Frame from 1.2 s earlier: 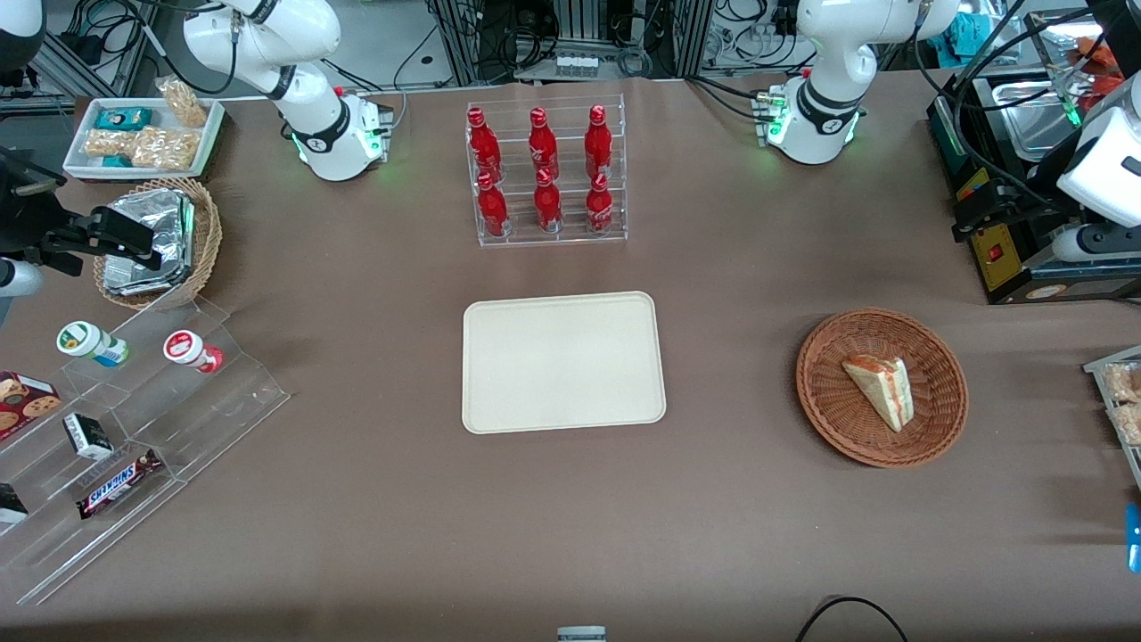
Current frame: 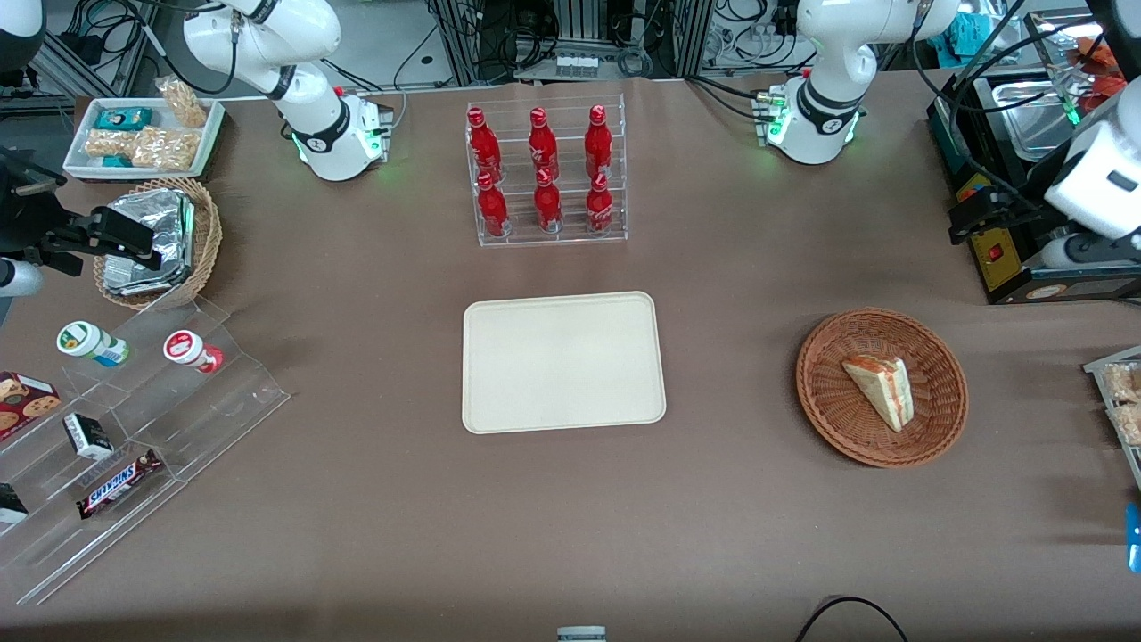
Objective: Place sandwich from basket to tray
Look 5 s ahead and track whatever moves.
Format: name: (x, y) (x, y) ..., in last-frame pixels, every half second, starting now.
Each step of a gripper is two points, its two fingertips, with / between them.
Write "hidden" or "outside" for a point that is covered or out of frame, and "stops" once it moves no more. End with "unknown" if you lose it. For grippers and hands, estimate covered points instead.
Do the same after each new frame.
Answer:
triangular sandwich: (882, 389) (882, 389) (882, 389) (882, 389) (882, 389) (837, 382) (760, 372) (647, 361) (570, 355) (558, 358) (558, 358)
gripper: (953, 238)/(1027, 232) (899, 295)/(962, 291) (881, 342)/(932, 331) (871, 381)/(912, 357) (869, 383)/(894, 368) (870, 359)/(877, 355) (750, 348)/(757, 347) (611, 338)/(618, 338) (560, 329)/(567, 329) (554, 335)/(561, 335) (535, 336)/(572, 334)

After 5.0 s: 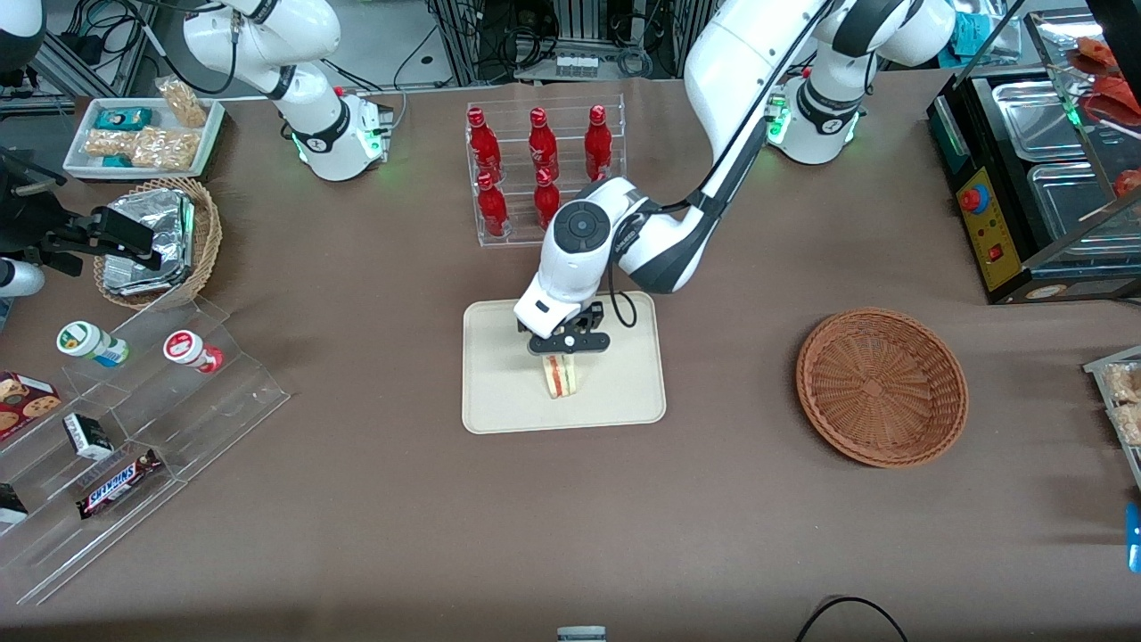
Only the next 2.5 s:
gripper: (534, 335)/(573, 332) (586, 320)/(639, 312) (695, 344)/(750, 334) (785, 314)/(845, 309) (856, 272)/(921, 272) (900, 252)/(972, 253)

